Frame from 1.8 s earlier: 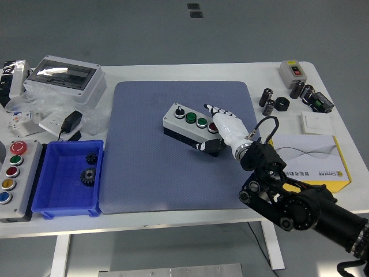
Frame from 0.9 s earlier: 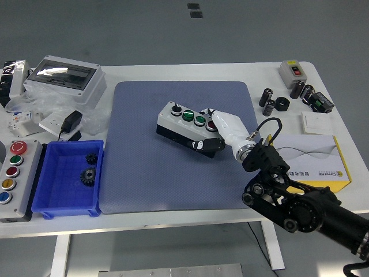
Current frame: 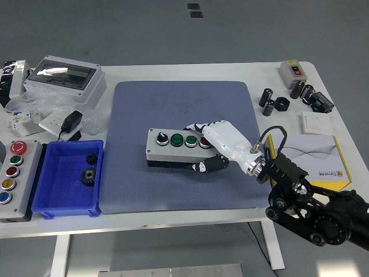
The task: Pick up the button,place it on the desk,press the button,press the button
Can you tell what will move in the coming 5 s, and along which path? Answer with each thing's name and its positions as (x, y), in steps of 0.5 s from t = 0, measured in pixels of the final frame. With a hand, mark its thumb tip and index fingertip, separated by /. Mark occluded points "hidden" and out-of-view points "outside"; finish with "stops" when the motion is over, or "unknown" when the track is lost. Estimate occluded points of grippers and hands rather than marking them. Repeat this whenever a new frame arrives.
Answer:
grey four-button control box: (183, 149) (186, 157) (189, 155) stops
white and black robot hand: (187, 167)/(184, 129) (189, 174)/(188, 137) (192, 169)/(187, 136) (194, 165)/(187, 135) (195, 162)/(188, 134) (197, 159)/(188, 130) (215, 141)/(208, 107) (227, 141)/(217, 112) (226, 154)/(213, 142) (223, 150)/(212, 145) (217, 143)/(204, 138)

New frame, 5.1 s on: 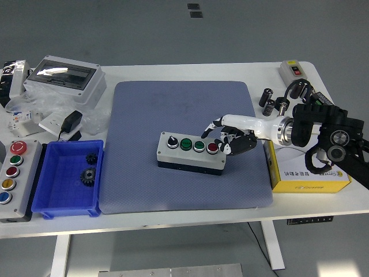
white and black robot hand: (215, 141)/(202, 137) (230, 92)/(218, 82) (283, 89)/(280, 73) (305, 93)/(298, 66) (323, 89)/(318, 58) (327, 88)/(320, 57) (327, 88)/(320, 57) (328, 89)/(320, 58) (328, 90)/(319, 61) (327, 92)/(318, 63) (326, 92)/(317, 63)

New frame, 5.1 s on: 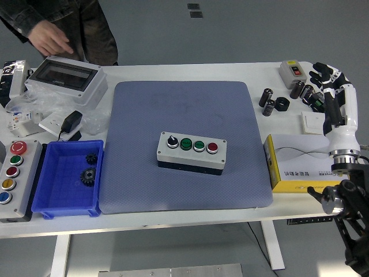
grey four-button control box: (191, 153) (191, 153) (201, 133) stops
white and black robot hand: (326, 92)/(317, 63) (326, 93)/(317, 64) (323, 96)/(315, 67) (263, 87)/(269, 77) (215, 115)/(232, 82) (192, 135)/(207, 92) (189, 139)/(204, 96) (187, 147)/(202, 107) (189, 149)/(204, 110) (190, 149)/(206, 109) (192, 147)/(206, 112)
human hand on the left: (68, 41)/(72, 53) (207, 138)/(184, 159) (218, 132)/(193, 138) (111, 29)/(98, 38) (90, 3)/(87, 10) outside outside outside outside outside outside

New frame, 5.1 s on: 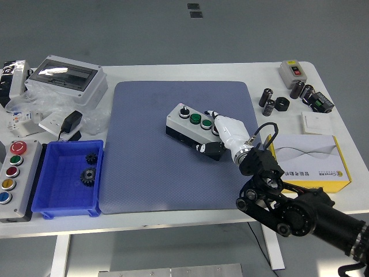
grey four-button control box: (199, 132) (189, 132) (185, 157) (190, 157) (195, 158) (199, 150) stops
white and black robot hand: (193, 147)/(205, 113) (188, 149)/(194, 112) (190, 175)/(180, 137) (192, 173)/(186, 135) (194, 173)/(187, 134) (201, 157)/(190, 126) (210, 150)/(200, 116) (225, 139)/(217, 104) (222, 148)/(210, 129) (226, 143)/(215, 138) (232, 147)/(221, 141)

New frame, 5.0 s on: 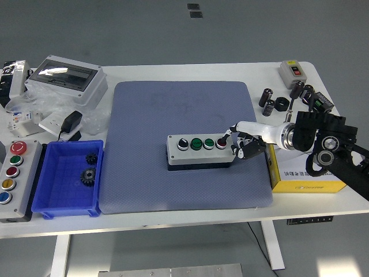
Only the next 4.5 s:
white and black robot hand: (232, 147)/(221, 141) (212, 122)/(198, 114) (246, 90)/(246, 73) (282, 70)/(291, 50) (291, 76)/(290, 63) (294, 78)/(282, 69) (297, 77)/(282, 70) (302, 74)/(285, 69) (304, 74)/(287, 68) (306, 74)/(289, 69)

